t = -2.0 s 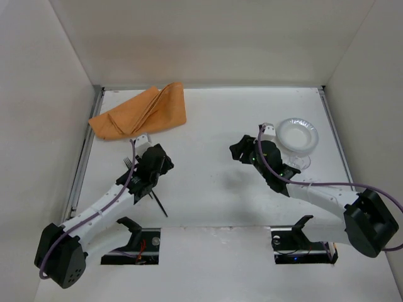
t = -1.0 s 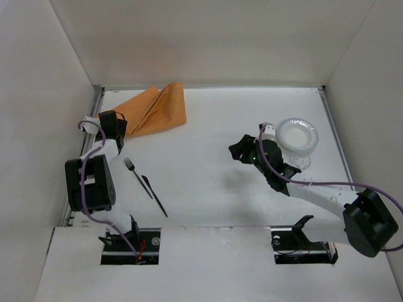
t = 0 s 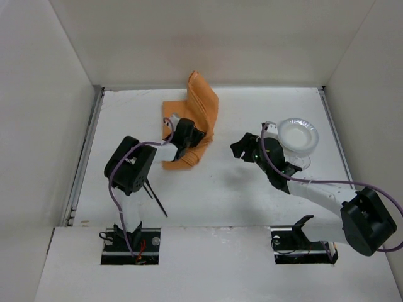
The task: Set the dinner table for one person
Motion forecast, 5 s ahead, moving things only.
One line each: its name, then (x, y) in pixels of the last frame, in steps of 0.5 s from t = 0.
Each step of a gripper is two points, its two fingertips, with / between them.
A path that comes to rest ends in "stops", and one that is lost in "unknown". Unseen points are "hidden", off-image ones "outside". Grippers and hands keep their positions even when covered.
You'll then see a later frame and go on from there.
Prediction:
orange cloth placemat: (192, 123) (210, 131) (210, 131) (210, 131) (211, 131) (211, 132) (207, 140) (207, 142) stops
robot's left gripper: (204, 136)/(205, 134) (214, 150)/(219, 144) (179, 155)/(187, 150) (171, 165)/(180, 159) (181, 159)/(185, 156) (170, 151)/(171, 150) (154, 152)/(156, 151) (141, 151)/(143, 147) (175, 160)/(179, 156) (163, 165)/(167, 161) (172, 163)/(176, 159)
robot's right gripper: (232, 145)/(243, 147) (232, 145)/(244, 147) (221, 138)/(233, 141) (227, 139)/(239, 142) (226, 145)/(227, 145) (242, 138)/(243, 138) (255, 157)/(256, 158) (258, 156)/(268, 161) (244, 151)/(246, 152) (226, 156)/(226, 156) (227, 150)/(228, 150)

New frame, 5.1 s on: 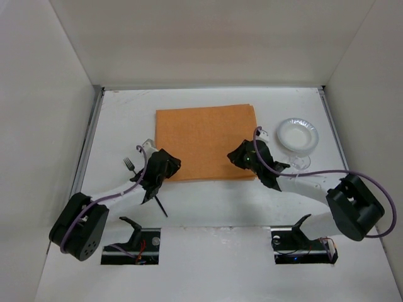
white plate: (297, 135) (297, 135) (297, 135) (297, 135) (297, 135) (297, 135) (298, 134) (298, 132) (309, 116) (236, 118) (205, 141)
robot's left gripper: (175, 163)/(179, 160) (168, 165)/(172, 161) (173, 158)/(177, 155) (180, 159)/(185, 157) (185, 161)/(193, 159) (186, 161)/(194, 159) (186, 162)/(194, 159) (184, 162)/(192, 159) (184, 161)/(192, 158) (175, 157)/(183, 154) (170, 157)/(178, 153)
robot's right gripper: (228, 155)/(230, 156) (227, 179)/(229, 179) (256, 154)/(257, 155) (301, 142)/(307, 148) (324, 132)/(328, 141) (312, 143)/(314, 153) (308, 142)/(310, 149) (307, 141)/(307, 142) (318, 128)/(318, 129) (244, 124)/(244, 124) (218, 141)/(219, 142)

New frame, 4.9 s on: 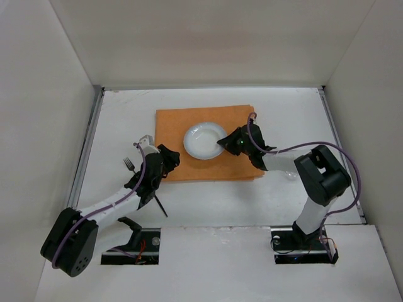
orange cloth placemat: (208, 143) (208, 143) (208, 143) (208, 143) (208, 143) (208, 143) (212, 146) (218, 150) stops
white plate: (205, 140) (201, 142) (203, 146) (203, 147) (203, 147) (203, 147) (207, 149) (215, 152) stops
robot's left gripper: (170, 157)/(178, 153) (171, 157)/(178, 153) (172, 157)/(179, 153) (178, 162)/(185, 159) (164, 171)/(172, 166) (161, 177)/(169, 172) (166, 179)/(171, 176) (161, 183)/(168, 178) (158, 185)/(166, 182) (163, 182)/(165, 181) (158, 177)/(164, 174)
robot's right gripper: (218, 142)/(219, 142) (214, 144)/(214, 144) (216, 145)/(220, 149) (230, 155)/(236, 160) (247, 175)/(255, 182) (252, 173)/(253, 174) (258, 173)/(258, 173) (267, 176)/(273, 182) (279, 159)/(286, 163) (306, 159)/(313, 166) (306, 161)/(310, 164)

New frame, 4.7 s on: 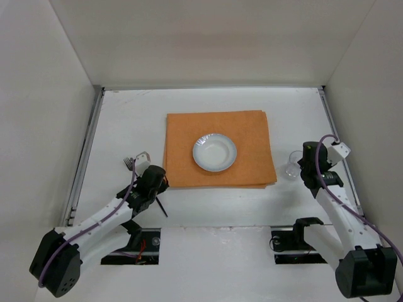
clear drinking glass: (297, 164) (295, 162) (283, 148) (256, 118) (249, 118) stops
robot's left gripper: (162, 181)/(164, 180) (159, 175)/(165, 172) (176, 162)/(183, 159) (174, 160)/(180, 157) (174, 161)/(180, 159) (167, 162)/(174, 159) (151, 178)/(156, 175) (154, 195)/(160, 192) (155, 199)/(160, 197) stops
robot's right gripper: (308, 160)/(314, 166) (306, 162)/(308, 163) (302, 152)/(302, 152) (265, 115)/(265, 115) (259, 116)/(259, 116) (255, 113)/(264, 117) (253, 132)/(253, 132) (244, 147)/(246, 147) (243, 146)/(246, 146) (243, 145)/(247, 145) (252, 139)/(256, 139)

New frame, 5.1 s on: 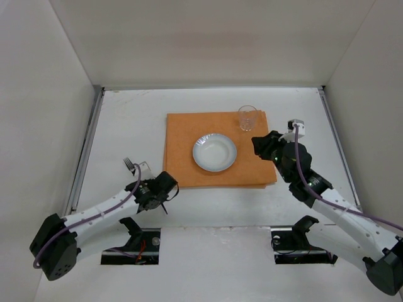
black knife: (156, 194) (204, 161) (243, 152) (249, 152) stops
black fork: (138, 178) (138, 178) (138, 178) (138, 178) (138, 178) (138, 178) (138, 178) (138, 178) (139, 177) (164, 152) (180, 152)
robot's left gripper: (157, 198)/(160, 196) (198, 162)/(201, 161) (249, 152)/(252, 152) (249, 157)/(252, 157) (249, 158)/(253, 157) (245, 154)/(252, 153) (155, 170)/(162, 165) (138, 185)/(143, 180) (140, 181)/(142, 179) (161, 154)/(163, 153) (180, 154)/(182, 154)
robot's right gripper: (253, 137)/(258, 138) (254, 140)/(264, 143) (267, 138)/(275, 142) (268, 139)/(276, 143) (267, 139)/(275, 144) (269, 139)/(276, 144) (264, 142)/(269, 144) (258, 144)/(264, 147) stops

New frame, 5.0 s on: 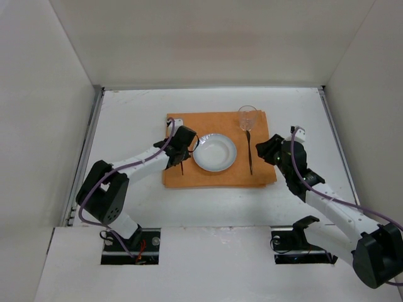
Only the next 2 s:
robot's left gripper: (180, 154)/(182, 153) (180, 157)/(182, 157) (180, 156)/(183, 156) (168, 142)/(176, 140) (132, 170)/(139, 164)
robot's right gripper: (257, 145)/(263, 147) (257, 145)/(263, 148) (256, 145)/(262, 148) (258, 147)/(260, 147) (272, 141)/(277, 144)

